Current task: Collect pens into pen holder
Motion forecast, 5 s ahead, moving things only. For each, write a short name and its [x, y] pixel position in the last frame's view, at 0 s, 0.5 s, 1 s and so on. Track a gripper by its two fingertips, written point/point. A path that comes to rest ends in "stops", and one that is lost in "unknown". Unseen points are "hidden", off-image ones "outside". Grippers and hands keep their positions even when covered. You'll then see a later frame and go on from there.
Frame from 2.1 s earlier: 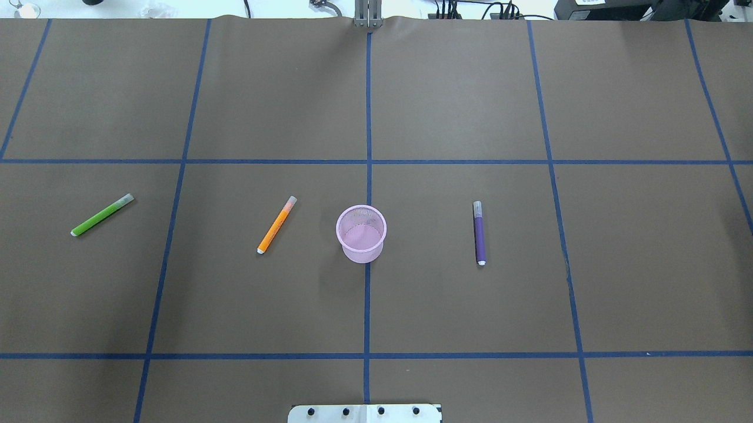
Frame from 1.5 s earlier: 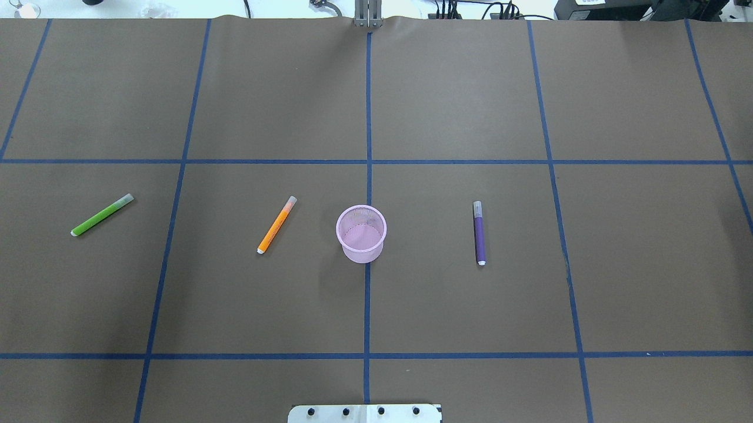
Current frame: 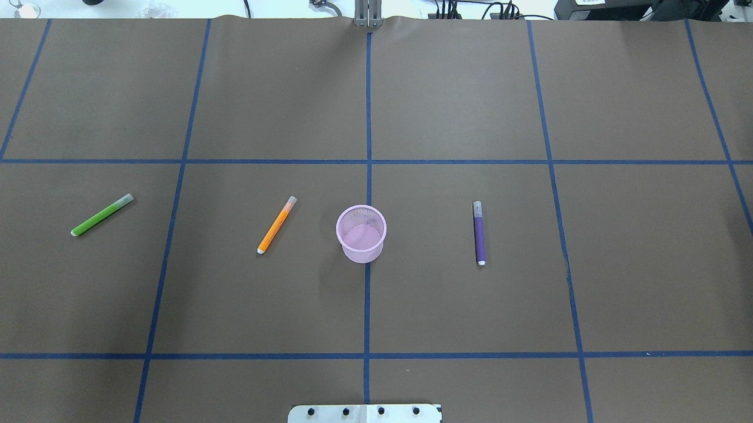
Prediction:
yellow pen: hidden hidden hidden hidden [639, 127] [541, 113] [457, 117] [380, 170] [371, 186] [364, 207] [368, 229]
robot's left gripper: outside outside outside outside outside outside outside outside/[32, 115] [54, 113]/[91, 124] [131, 138]/[169, 150] [195, 183]/[232, 199]
robot's right gripper: outside outside outside outside [660, 133]/[667, 134] [537, 102]/[545, 104] [421, 120]/[430, 123] [375, 162]/[384, 163] [368, 175]/[377, 176] [361, 198]/[369, 198] [348, 195]/[381, 195]

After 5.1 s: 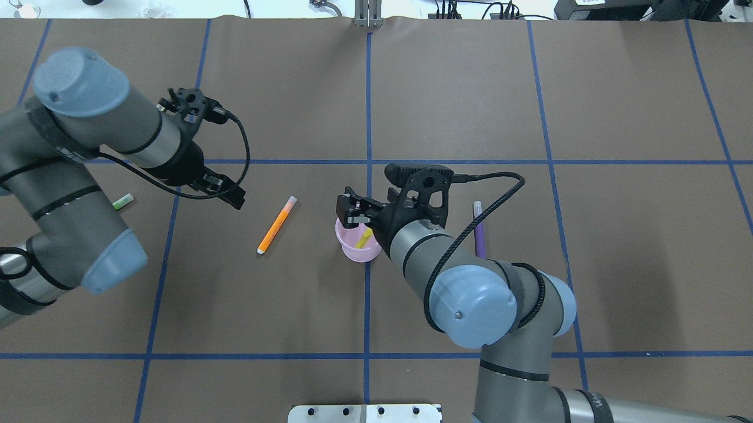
orange pen: [277, 224] [277, 224] [277, 224] [277, 224] [278, 224] [294, 211] [308, 190] [320, 199] [332, 215] [344, 232] [349, 235]
robot's left gripper: [202, 186]/[239, 203] [255, 194]/[289, 212] [269, 206]/[296, 221] [273, 215]/[294, 227] [279, 220]/[288, 225] [296, 204]/[303, 208] [318, 171]/[326, 175] [361, 184]/[369, 188] [368, 193]/[376, 198] [363, 190]/[380, 198] [314, 172]/[358, 189]
robot's right gripper: [350, 192]/[386, 193] [435, 175]/[480, 180] [545, 153]/[586, 166] [583, 154]/[624, 168] [588, 152]/[629, 166] [594, 147]/[635, 162] [595, 146]/[636, 161] [591, 139]/[632, 154] [585, 139]/[626, 154] [519, 177]/[560, 188] [470, 217]/[512, 223]

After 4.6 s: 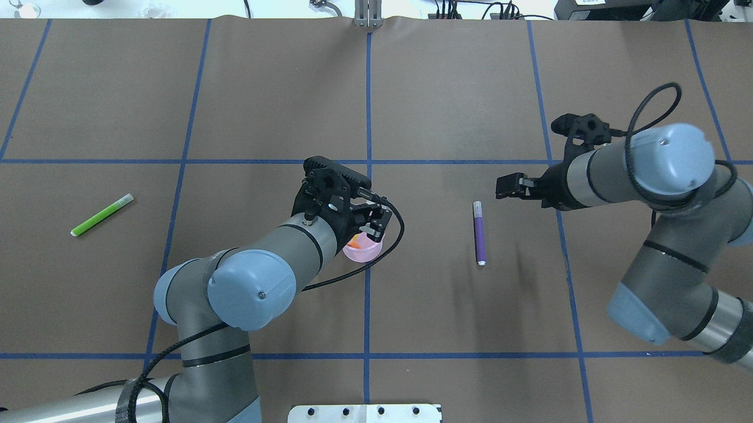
purple pen: [479, 233] [479, 233] [479, 233] [479, 233] [479, 233] [478, 233] [477, 231] [477, 229] [469, 200] [439, 182] [415, 182]
robot's left gripper: [352, 186]/[381, 200] [298, 168]/[342, 182] [281, 166]/[324, 173] [281, 166]/[324, 173] [272, 169]/[315, 177] [270, 171]/[313, 178] [270, 170]/[313, 178] [270, 170]/[313, 178] [251, 172]/[294, 180] [197, 178]/[239, 185] [161, 165]/[202, 177]
robot's right gripper: [502, 192]/[543, 201] [461, 219]/[502, 225] [465, 226]/[495, 228] [473, 225]/[487, 226] [467, 223]/[482, 224] [472, 225]/[481, 225] [473, 225]/[481, 226] [471, 221]/[479, 222] [468, 195]/[475, 196] [437, 165]/[446, 167] [399, 172]/[408, 173]

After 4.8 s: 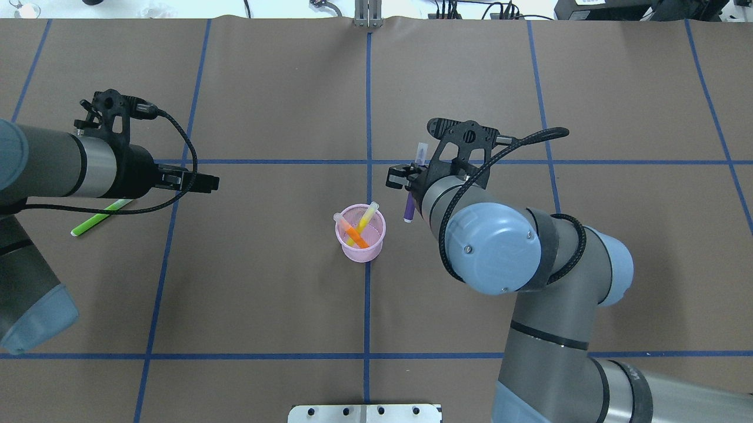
purple pen: [415, 182] hidden hidden hidden hidden hidden hidden [373, 226] stops
green pen: [102, 215] [102, 215] [102, 215] [102, 215] [102, 215] [102, 215] [102, 215] [102, 215] [102, 215] [101, 214] [114, 204]
robot's left gripper: [174, 173]/[216, 183] [152, 163]/[194, 175] [140, 161]/[181, 174] [124, 159]/[164, 176] [96, 157]/[133, 183] [79, 170]/[104, 203] [99, 184]/[118, 212] [108, 195]/[117, 209] [108, 196]/[117, 210] [108, 198]/[117, 210] [112, 202]/[115, 207]
robot's right gripper: [414, 170]/[422, 172] [383, 171]/[392, 173] [370, 181]/[379, 182] [368, 194]/[379, 195] [355, 189]/[393, 193] [400, 168]/[439, 175] [462, 153]/[512, 162] [484, 149]/[534, 158] stops

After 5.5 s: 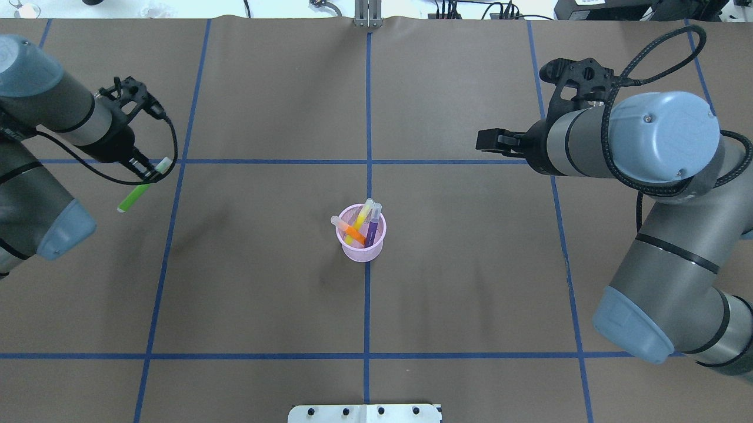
green pen: [144, 184] [226, 173] [299, 172] [345, 195] [363, 214] [369, 215] [369, 224] [369, 238] stops
robot's left gripper: [156, 175]/[161, 180] [247, 157]/[254, 162] [316, 152]/[324, 157] [349, 179]/[357, 184] [365, 200]/[373, 205] [374, 198]/[382, 203] [362, 189]/[394, 209] [286, 176]/[321, 199] [87, 173]/[120, 189] outside outside
robot's right gripper: [486, 148]/[536, 157] [499, 153]/[548, 161] [505, 155]/[555, 161] [507, 154]/[556, 160] [509, 153]/[558, 160] [508, 154]/[557, 160] [511, 152]/[560, 157] [570, 143]/[621, 143] [699, 132]/[749, 126] outside outside

